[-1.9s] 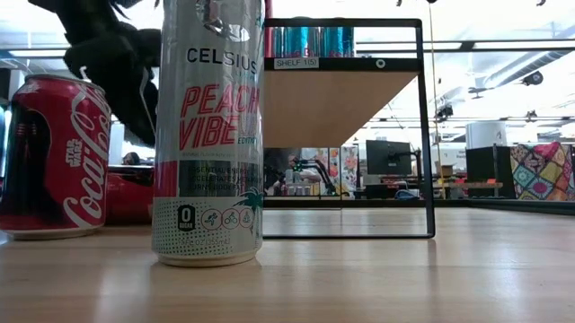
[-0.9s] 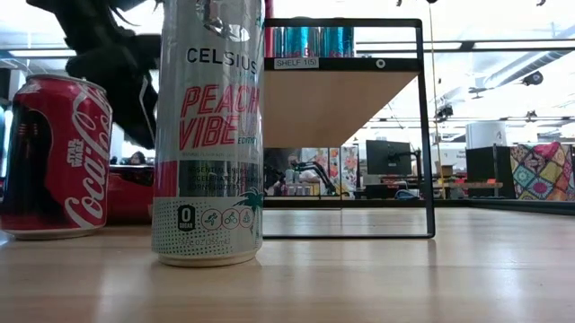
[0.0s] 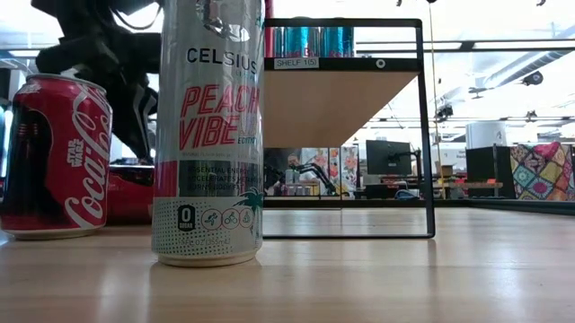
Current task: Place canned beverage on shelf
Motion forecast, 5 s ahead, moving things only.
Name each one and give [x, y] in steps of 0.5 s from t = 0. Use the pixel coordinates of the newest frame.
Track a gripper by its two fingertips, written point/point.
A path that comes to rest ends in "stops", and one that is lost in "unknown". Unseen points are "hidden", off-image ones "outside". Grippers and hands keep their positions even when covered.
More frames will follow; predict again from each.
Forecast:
robot's left gripper: [151, 156]/[151, 156] [146, 162]/[146, 162] [152, 154]/[151, 154] [156, 152]/[152, 153] [160, 145]/[153, 144] [161, 147]/[153, 145] [161, 151]/[155, 149] [161, 151]/[154, 149] [160, 151]/[150, 148] [167, 102]/[158, 89] [141, 70]/[128, 51]

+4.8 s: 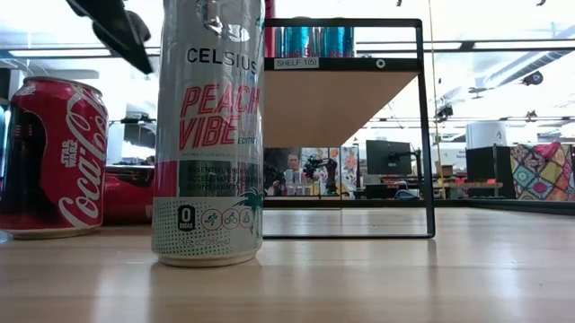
silver beverage can: hidden hidden hidden hidden hidden hidden hidden [66, 123] [75, 76] [109, 13] hidden
robot's left gripper: [156, 73]/[144, 54] [132, 73]/[118, 53] [99, 54]/[95, 35] [56, 78]/[63, 72] [46, 93]/[53, 91] [50, 106]/[59, 105] [54, 118]/[61, 118] [63, 107]/[69, 105] [71, 73]/[75, 66] outside outside

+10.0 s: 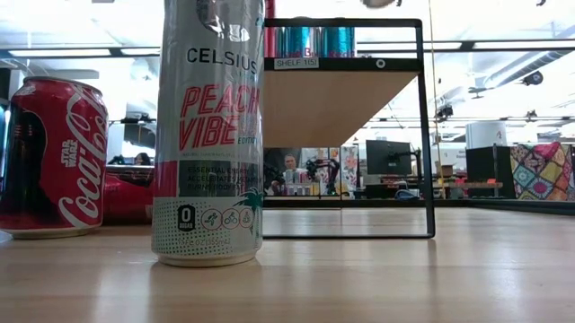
silver beverage can: [377, 0] [371, 16] [364, 31] hidden hidden hidden hidden hidden hidden hidden hidden
robot's right gripper: outside [353, 3]/[356, 16] [354, 28]/[354, 40] [338, 51]/[339, 61] [332, 67]/[333, 76] [330, 70]/[332, 79] [329, 70]/[330, 78] [328, 72]/[329, 80] [328, 71]/[329, 79] [326, 67]/[327, 76] [326, 72]/[327, 81]

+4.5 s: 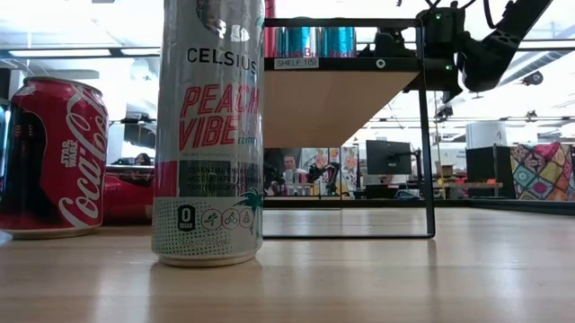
robot's right gripper: [326, 67]/[327, 76] [326, 72]/[327, 81] [323, 81]/[325, 89] [322, 81]/[325, 91] [325, 70]/[327, 83] [328, 49]/[330, 64] [322, 41]/[325, 57] [326, 9]/[329, 28] [337, 19]/[347, 37] [367, 45]/[376, 53] [373, 73]/[373, 73]

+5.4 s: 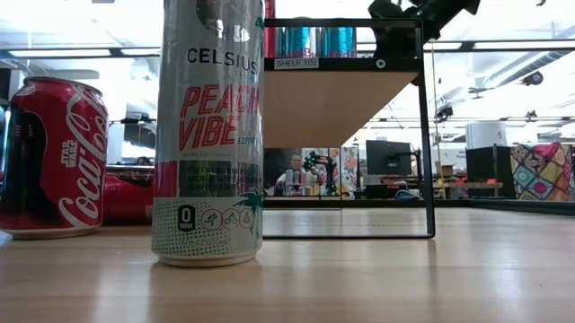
robot's right gripper: [363, 80]/[363, 80] [354, 77]/[354, 77] [348, 83]/[348, 83] [344, 80]/[344, 80] [348, 83]/[348, 83] [347, 92]/[347, 92] [341, 86]/[341, 86] [339, 83]/[339, 83] [333, 86]/[333, 86] [332, 82]/[332, 82] [327, 77]/[327, 77]

